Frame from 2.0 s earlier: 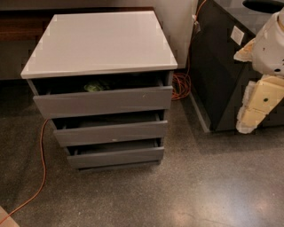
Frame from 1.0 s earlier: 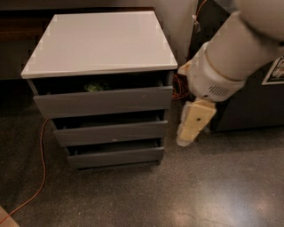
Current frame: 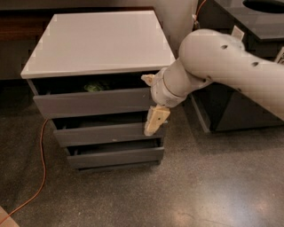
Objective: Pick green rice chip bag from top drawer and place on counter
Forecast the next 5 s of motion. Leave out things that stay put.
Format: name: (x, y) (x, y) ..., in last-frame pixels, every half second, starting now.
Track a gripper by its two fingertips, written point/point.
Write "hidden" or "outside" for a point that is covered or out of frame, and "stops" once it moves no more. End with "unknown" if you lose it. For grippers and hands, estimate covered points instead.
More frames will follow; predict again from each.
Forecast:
gray top drawer: (103, 91) (103, 91) (103, 91) (103, 91) (103, 91) (103, 91) (103, 91) (103, 91) (103, 91) (103, 93) (103, 98)
robot gripper: (142, 78)/(147, 134) (133, 79)/(141, 130) (126, 80)/(135, 128) (123, 82)/(133, 128) (120, 83)/(130, 127) (118, 83)/(128, 124) (114, 83)/(124, 121) (111, 84)/(121, 119) (109, 86)/(118, 118) (108, 93)/(112, 109) (109, 98)/(112, 110)

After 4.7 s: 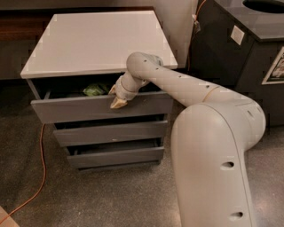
green rice chip bag: (100, 90) (100, 93) (100, 97) (99, 100) stops
gray top drawer: (103, 95) (103, 100) (103, 104) (102, 108) stops
robot gripper: (109, 94)/(111, 107) (109, 100)/(112, 112) (108, 105)/(110, 116) (107, 110)/(108, 121) (106, 112)/(107, 123) stops

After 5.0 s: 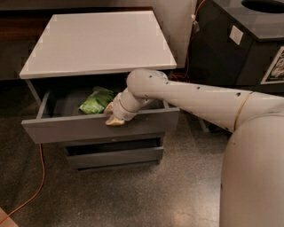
robot gripper: (105, 113)/(106, 123) (105, 113)/(106, 123) (109, 103)/(112, 126) (115, 90)/(119, 131) (116, 93)/(119, 120) (116, 97)/(118, 106) (114, 100)/(116, 102) (111, 102)/(113, 104) (108, 106)/(109, 108) (103, 110)/(105, 113) (100, 113)/(101, 115)

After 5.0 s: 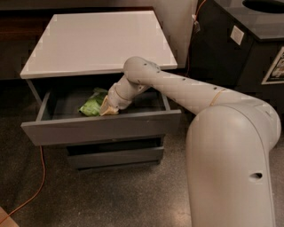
green rice chip bag: (99, 103) (99, 106) (98, 109) (98, 113) (98, 115) (98, 115) (98, 115) (98, 115) (98, 115) (98, 115) (96, 111)
gray top drawer: (102, 112) (102, 115) (102, 118) (101, 122) stops
robot gripper: (100, 113)/(101, 115) (97, 117)/(99, 120) (95, 121)/(96, 123) (91, 126)/(93, 128) (88, 120)/(95, 129) (85, 109)/(100, 129) (82, 99)/(104, 128) (77, 98)/(108, 128) (79, 107)/(104, 129) (82, 116)/(100, 129) (82, 111)/(97, 125)

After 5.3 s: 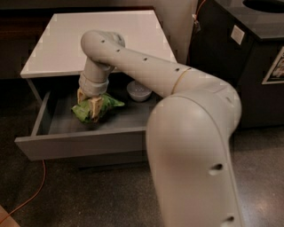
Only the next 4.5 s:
green rice chip bag: (95, 106) (92, 99) (90, 92) (91, 85) (92, 76) (94, 66) (94, 55) (94, 55) (95, 58) (95, 60)
gray top drawer: (101, 123) (101, 123) (101, 123) (101, 123) (101, 123) (101, 125) (100, 131) (97, 147) (96, 152) (96, 152)
robot gripper: (80, 107)/(95, 121) (78, 98)/(92, 113) (77, 88)/(90, 106) (77, 78)/(90, 98) (79, 68)/(93, 88) (80, 57)/(95, 78) (79, 47)/(95, 69) (79, 47)/(94, 68) (80, 50)/(95, 70) (81, 53)/(96, 72)

